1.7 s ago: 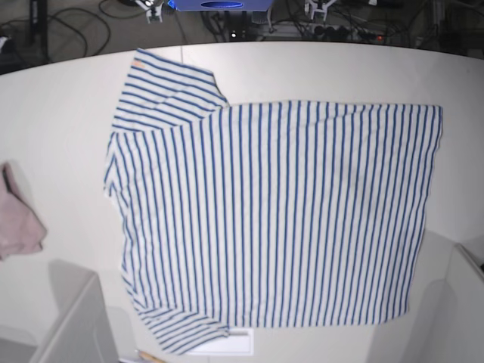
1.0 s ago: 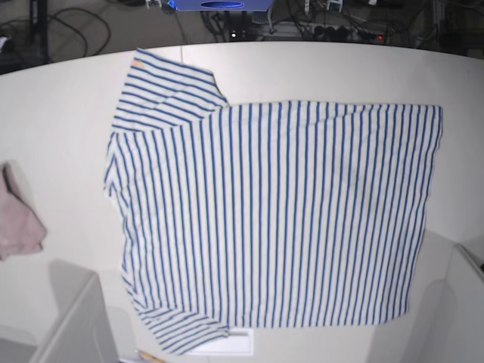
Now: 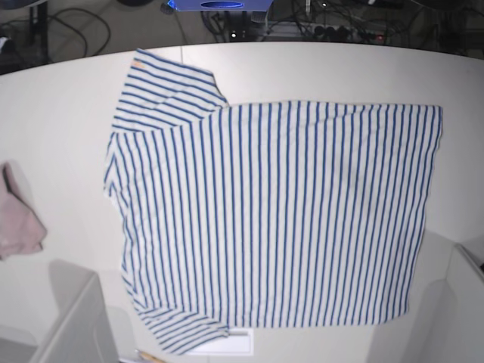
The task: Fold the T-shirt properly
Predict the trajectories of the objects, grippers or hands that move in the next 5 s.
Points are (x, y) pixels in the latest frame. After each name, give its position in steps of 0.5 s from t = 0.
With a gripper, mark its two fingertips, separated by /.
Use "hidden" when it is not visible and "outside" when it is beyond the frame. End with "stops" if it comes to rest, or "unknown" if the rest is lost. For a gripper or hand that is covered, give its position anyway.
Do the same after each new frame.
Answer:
robot's left gripper: outside (396, 37)/(396, 37) (427, 90)/(413, 92) (456, 85)/(426, 95) (454, 86)/(427, 98) (442, 96)/(419, 113) (434, 112)/(413, 129) (420, 117)/(410, 126) (411, 113)/(410, 114) (415, 102)/(414, 102) (413, 138)/(412, 138)
robot's right gripper: outside (65, 54)/(65, 54) (115, 122)/(103, 110) (102, 106)/(89, 91) (137, 117)/(125, 107) (134, 106)/(133, 106) (132, 106)/(132, 106) (131, 106)/(131, 106) (130, 103)/(129, 102) (127, 100)/(126, 100) (118, 144)/(118, 143)

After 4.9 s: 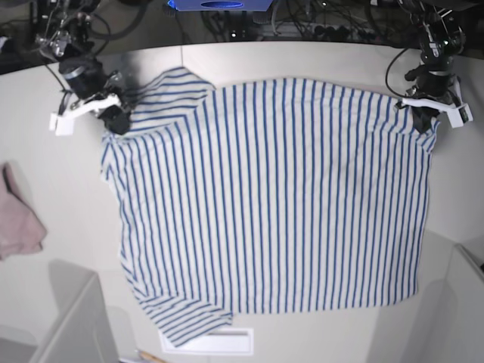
blue and white striped T-shirt: (264, 198) (266, 214) (268, 229) (268, 237) stops
robot's left gripper: (418, 130)/(417, 130) (419, 155)/(419, 155) (425, 161)/(425, 161) (431, 176)/(431, 176) (420, 188)/(419, 188) (413, 199)/(412, 200) (431, 207)/(411, 221) (457, 136)/(445, 154) (441, 136)/(432, 154) (429, 161)/(419, 179) (424, 164)/(421, 169)
robot's right gripper: (119, 134)/(119, 133) (119, 172)/(118, 172) (122, 203)/(122, 203) (126, 222)/(126, 221) (124, 228)/(123, 227) (122, 233)/(116, 221) (98, 219)/(91, 206) (107, 171)/(99, 149) (112, 180)/(105, 157) (110, 183)/(103, 161) (105, 183)/(99, 165)

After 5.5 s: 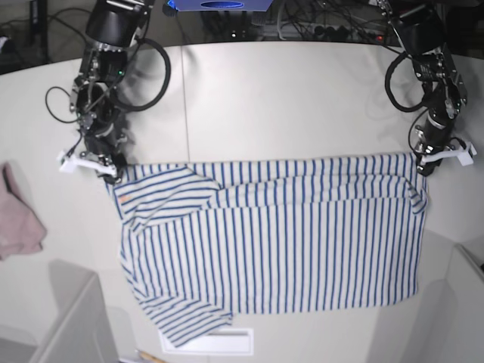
blue and white striped T-shirt: (267, 238) (267, 238) (267, 251) (265, 239) (267, 201) (267, 181) (268, 161) (268, 148) stops
robot's left gripper: (423, 164)/(421, 169) (424, 167)/(423, 168) (444, 234)/(443, 235) (431, 159)/(430, 160) (442, 132)/(441, 133) (453, 101)/(452, 101) (452, 90)/(451, 91) (452, 85)/(451, 86) (462, 79)/(442, 91) outside/(482, 147) (478, 170)/(478, 170)
robot's right gripper: (109, 178)/(106, 168) (114, 178)/(113, 176) (102, 258)/(102, 256) (93, 189)/(92, 187) (91, 136)/(90, 134) (96, 88)/(96, 86) (99, 78)/(98, 76) (99, 78)/(98, 76) (102, 80)/(95, 64) (78, 146)/(69, 131) (100, 238)/(89, 223)

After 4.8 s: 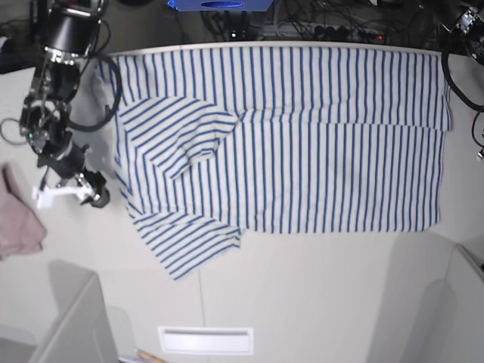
blue and white striped T-shirt: (268, 147) (268, 147) (268, 147) (268, 147) (268, 147) (268, 147) (268, 147) (268, 147) (269, 148) (272, 148) (275, 141)
robot's left gripper: outside (482, 160)/(482, 160) (482, 158)/(482, 158) (479, 150)/(479, 150) (477, 180)/(452, 200) (463, 210)/(437, 228) (432, 217)/(402, 230) (417, 222)/(416, 223) (416, 235)/(414, 235) (429, 226)/(428, 226) (433, 218)/(431, 218)
robot's right gripper: (97, 204)/(88, 189) (122, 249)/(109, 235) (160, 249)/(143, 240) (153, 242)/(146, 239) (154, 240)/(154, 240) (154, 240)/(153, 240) (154, 240)/(153, 240) (152, 240)/(151, 240) (150, 248)/(149, 248) (132, 252)/(132, 252) (123, 235)/(123, 235)

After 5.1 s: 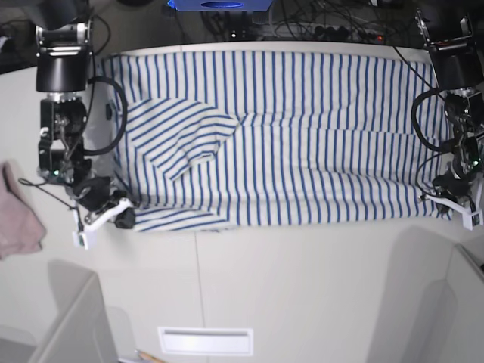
blue and white striped T-shirt: (276, 139) (279, 125) (278, 118) (276, 114) (276, 111) (276, 106) (276, 104) (276, 104) (275, 106) (273, 112) (265, 135)
robot's left gripper: (438, 209)/(437, 210) (439, 196)/(437, 196) (432, 172)/(431, 172) (443, 154)/(441, 154) (440, 143)/(438, 143) (440, 134)/(439, 135) (441, 125)/(439, 125) (444, 128)/(436, 127) (448, 142)/(438, 142) (427, 128)/(427, 128) (419, 177)/(419, 177)
robot's right gripper: (126, 230)/(126, 230) (114, 204)/(114, 204) (112, 168)/(111, 168) (120, 148)/(120, 148) (123, 124)/(123, 123) (117, 122)/(117, 121) (118, 113)/(118, 113) (127, 108)/(126, 107) (140, 127)/(140, 127) (138, 140)/(138, 140) (119, 183)/(119, 183)

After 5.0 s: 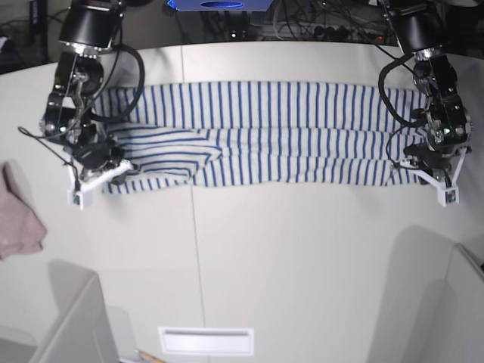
blue and white striped T-shirt: (265, 135) (268, 135) (268, 135) (268, 135) (273, 134) (277, 137) (259, 136) (252, 136) (245, 136) (239, 136) (239, 136)
robot's left gripper: (419, 177)/(419, 177) (456, 158)/(456, 158) (456, 140)/(423, 146) (431, 141)/(407, 147) (425, 141)/(423, 142) (438, 158)/(435, 158) (370, 159)/(366, 158) (322, 146)/(318, 145) (303, 144)/(299, 144) (288, 148)/(285, 147) (288, 150)/(284, 149)
robot's right gripper: (119, 183)/(119, 183) (127, 157)/(127, 157) (128, 154)/(128, 154) (128, 153)/(128, 153) (128, 149)/(128, 149) (127, 146)/(127, 146) stops

